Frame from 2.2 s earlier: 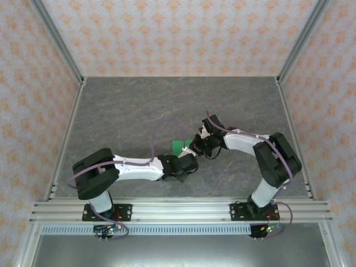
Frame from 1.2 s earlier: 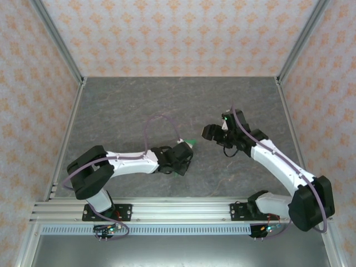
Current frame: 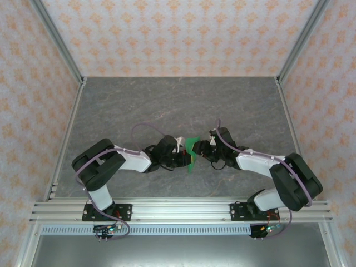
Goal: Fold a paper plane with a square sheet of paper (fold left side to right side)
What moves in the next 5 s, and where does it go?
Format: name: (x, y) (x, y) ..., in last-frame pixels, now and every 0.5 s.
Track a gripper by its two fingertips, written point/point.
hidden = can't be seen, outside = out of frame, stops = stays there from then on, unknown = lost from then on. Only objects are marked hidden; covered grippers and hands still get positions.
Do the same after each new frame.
green folded paper: (191, 151) (191, 150) (191, 150) (191, 150) (189, 149) (187, 148) (186, 148) stops
robot's left gripper: (192, 160)/(192, 160) (192, 159)/(192, 159) (192, 160)/(192, 160) (191, 160)/(193, 159) (190, 159)/(193, 158) (190, 159)/(190, 159) (187, 159)/(187, 159) (187, 158)/(187, 158) stops
robot's right gripper: (193, 149)/(200, 152) (193, 151)/(200, 155) (193, 151)/(200, 155) (193, 152)/(200, 156) (194, 152)/(200, 156) (193, 151)/(200, 155) (191, 147)/(197, 150) (187, 147)/(193, 151) stops

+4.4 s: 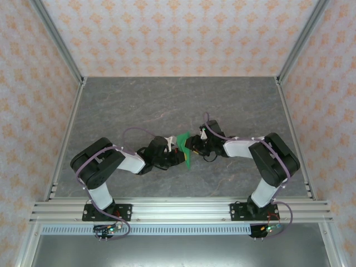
robot's left gripper: (186, 158)/(186, 158) (185, 158)/(187, 157) (174, 152)/(179, 150) (176, 149)/(181, 147) (180, 146)/(183, 145) stops
robot's right gripper: (185, 146)/(191, 149) (185, 146)/(192, 150) (185, 147)/(191, 150) (185, 147)/(191, 150) (185, 147)/(191, 150) (185, 146)/(191, 150) (185, 148)/(192, 151) (185, 142)/(192, 145) (181, 135)/(187, 139) (181, 136)/(187, 139) (183, 139)/(189, 142)

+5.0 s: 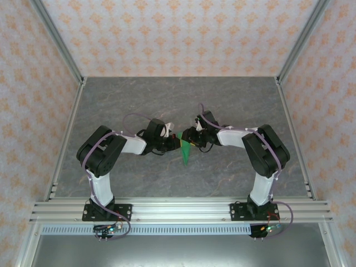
robot's left gripper: (181, 145)/(181, 145) (181, 145)/(182, 145) (168, 146)/(172, 145) (180, 150)/(182, 149) (192, 151)/(193, 150) (191, 154)/(192, 153) (189, 157)/(190, 157) (187, 158)/(189, 158) stops

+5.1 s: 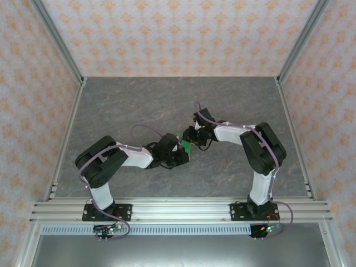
robot's right gripper: (184, 139)/(189, 141) (184, 138)/(189, 140) (184, 134)/(190, 136) (186, 129)/(192, 131) (189, 118)/(194, 121) (190, 128)/(192, 128) (188, 142)/(189, 143) (187, 144)/(188, 145) stops

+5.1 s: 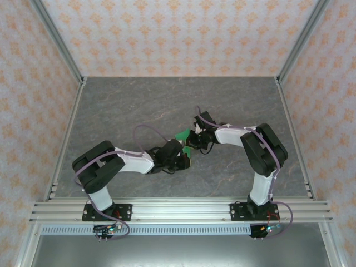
robot's left gripper: (189, 165)/(189, 165) (188, 173)/(188, 173) (187, 166)/(187, 166) (190, 163)/(190, 163) (190, 169)/(190, 169) (176, 147)/(176, 147) (186, 143)/(186, 143) (199, 144)/(199, 144) (188, 145)/(188, 145) stops
robot's right gripper: (187, 145)/(188, 146) (187, 145)/(188, 145) (187, 145)/(188, 145) (187, 145)/(188, 145) (187, 145)/(188, 145) (184, 135)/(190, 137) (204, 135)/(209, 137) (216, 141)/(221, 143) (215, 144)/(220, 146) (195, 153)/(196, 153) (187, 152)/(187, 153)

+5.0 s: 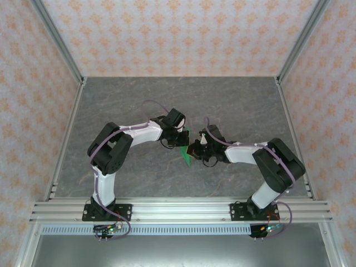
robot's right gripper: (187, 152)/(187, 153) (188, 155)/(188, 155) (188, 155)/(188, 155) (188, 144)/(188, 144) (188, 143)/(189, 143) (190, 143)/(191, 143) (188, 145)/(189, 145) (188, 142)/(189, 142) (188, 145)/(188, 145) (186, 147)/(186, 147) (185, 154)/(185, 154)

